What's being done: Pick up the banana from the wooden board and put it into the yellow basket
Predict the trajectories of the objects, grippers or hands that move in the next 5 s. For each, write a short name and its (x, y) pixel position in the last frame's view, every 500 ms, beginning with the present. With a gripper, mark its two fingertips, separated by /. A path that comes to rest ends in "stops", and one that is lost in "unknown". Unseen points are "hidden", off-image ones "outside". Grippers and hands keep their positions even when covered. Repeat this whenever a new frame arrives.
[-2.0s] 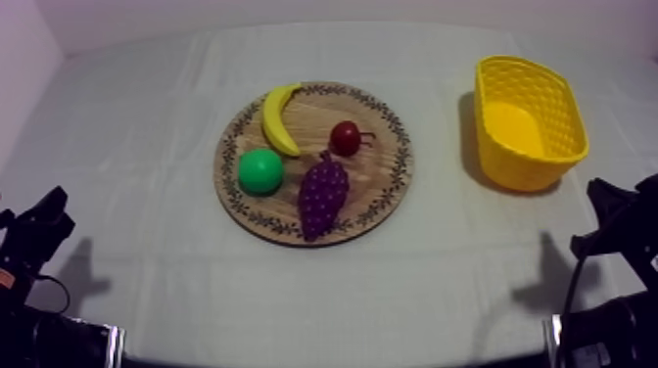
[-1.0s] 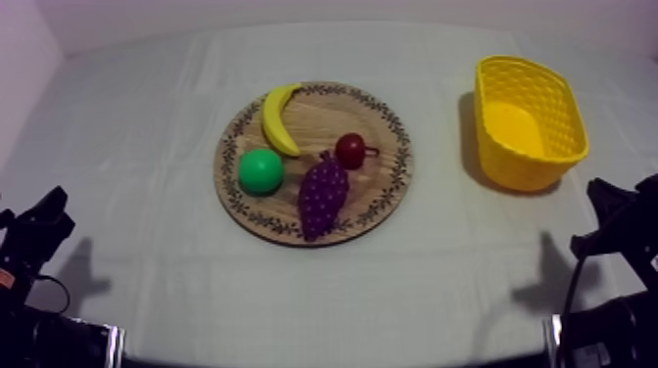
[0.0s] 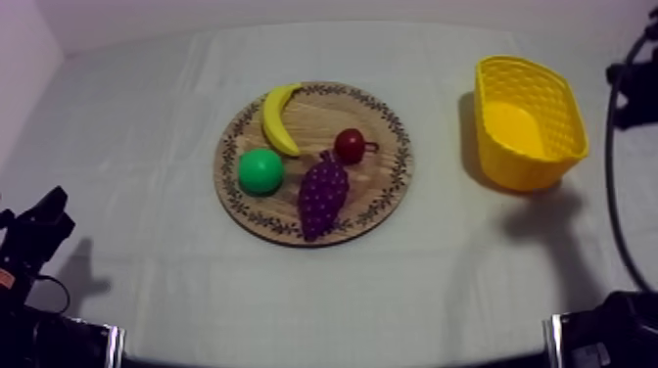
robot's right gripper: (609, 88)/(609, 88) outside (400, 25)/(401, 25) (290, 62)/(291, 62) (256, 96)/(257, 96) (268, 78)/(268, 78) (251, 92)/(283, 85) (242, 88)/(308, 76) (238, 109)/(299, 94) (246, 117)/(302, 102) (255, 132)/(295, 120)

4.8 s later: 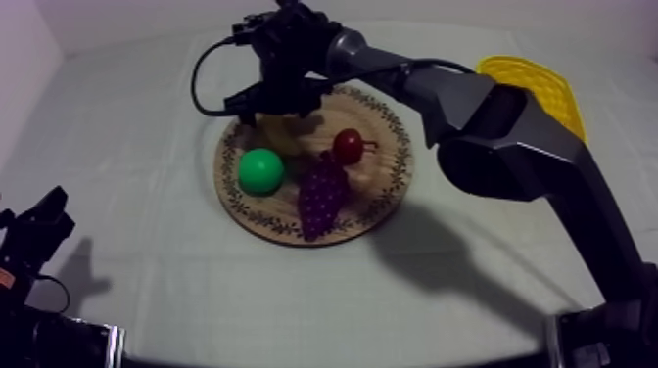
yellow banana: (279, 120) (282, 121) (284, 116) (295, 77) (336, 21) (412, 41) (488, 61) (534, 81) (534, 101) (521, 112) (507, 124)
robot's right gripper: (251, 125)/(300, 111) (260, 133)/(289, 123) (264, 132)/(285, 125) (263, 92)/(286, 87) (317, 8)/(344, 7) outside (531, 42)/(553, 48) (514, 77)/(536, 83) (514, 96)/(536, 101) (506, 111)/(529, 116) (505, 111)/(528, 116)

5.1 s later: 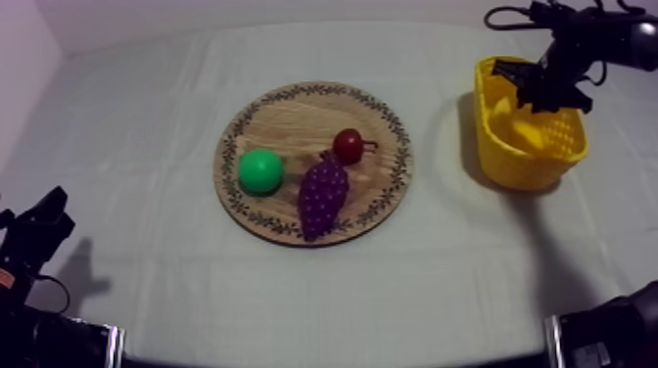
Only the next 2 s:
yellow banana: (505, 126) (511, 138) (516, 137) stops
robot's right gripper: (512, 106)/(529, 111) (543, 73)/(544, 73) (598, 108)/(599, 108) (586, 187)/(586, 188) (595, 192)/(596, 192)

